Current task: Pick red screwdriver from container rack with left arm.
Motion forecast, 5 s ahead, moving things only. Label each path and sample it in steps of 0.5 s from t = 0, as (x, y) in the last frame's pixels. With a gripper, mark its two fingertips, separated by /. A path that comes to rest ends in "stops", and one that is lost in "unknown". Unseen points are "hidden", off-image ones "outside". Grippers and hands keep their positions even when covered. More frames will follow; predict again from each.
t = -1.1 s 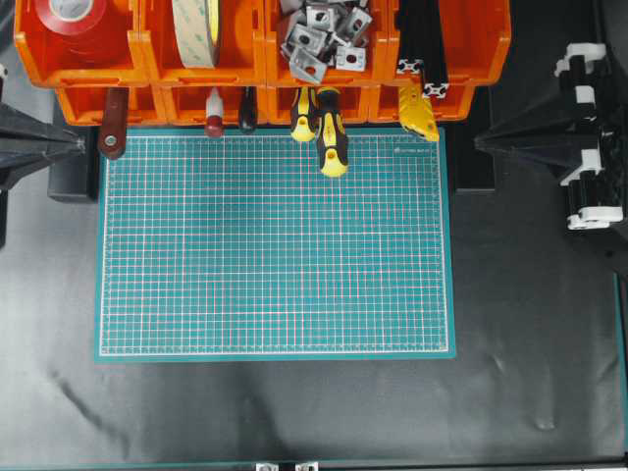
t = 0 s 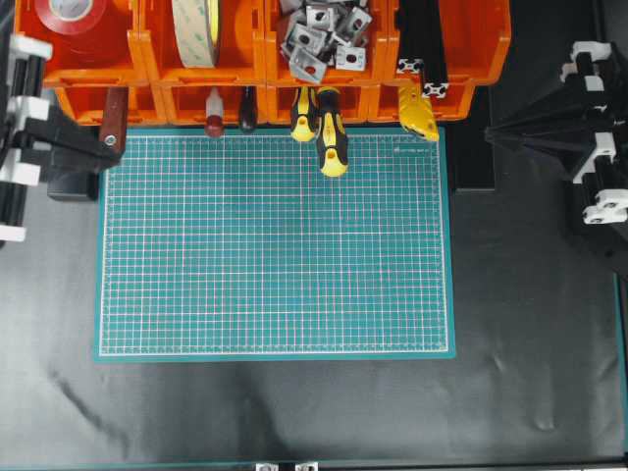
red screwdriver: (214, 80) (214, 80) (214, 80) (214, 80) (214, 80) (214, 80) (214, 80) (214, 80) (214, 80) (214, 81) (213, 99)
robot's left gripper: (119, 147)/(118, 155) (134, 155)/(135, 163) (175, 185)/(175, 191) (222, 183)/(223, 189) (212, 171)/(212, 177) (214, 129)/(220, 189) (212, 106)/(218, 170) (215, 86)/(222, 151) (217, 89)/(223, 151) (220, 107)/(222, 136) (221, 126)/(223, 155)
robot's right gripper: (493, 139)/(492, 128) (497, 141)/(496, 130) (496, 147)/(495, 136) (494, 155)/(493, 144) (499, 166)/(498, 155) (499, 167)/(498, 156) (504, 167)/(503, 156) stops

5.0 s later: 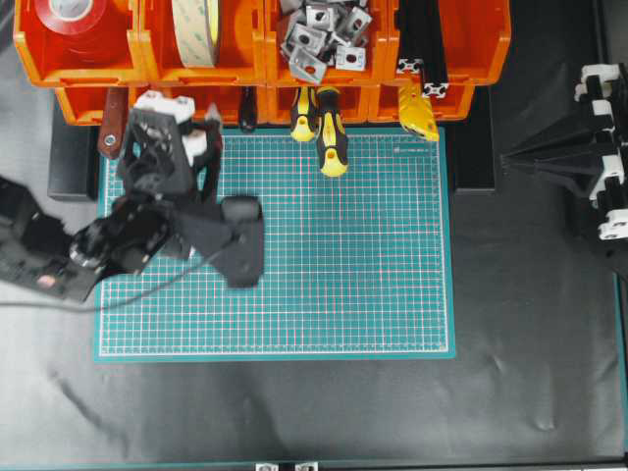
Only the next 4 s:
red screwdriver: (213, 99) (200, 173) (213, 283) (298, 294) (312, 246) (306, 245) (302, 246) (279, 267) (279, 267)
robot's left gripper: (221, 126)/(223, 155) (194, 198)/(198, 221) (187, 321)/(189, 346) (276, 321)/(274, 346) (300, 258)/(296, 282) (297, 256)/(293, 279) (294, 256)/(289, 281) (294, 238)/(287, 307) (242, 211)/(247, 290)
robot's right gripper: (509, 167)/(507, 156) (515, 161)/(513, 149) (535, 157)/(534, 145) (554, 153)/(552, 142) (559, 153)/(557, 142) (562, 152)/(560, 140) stops

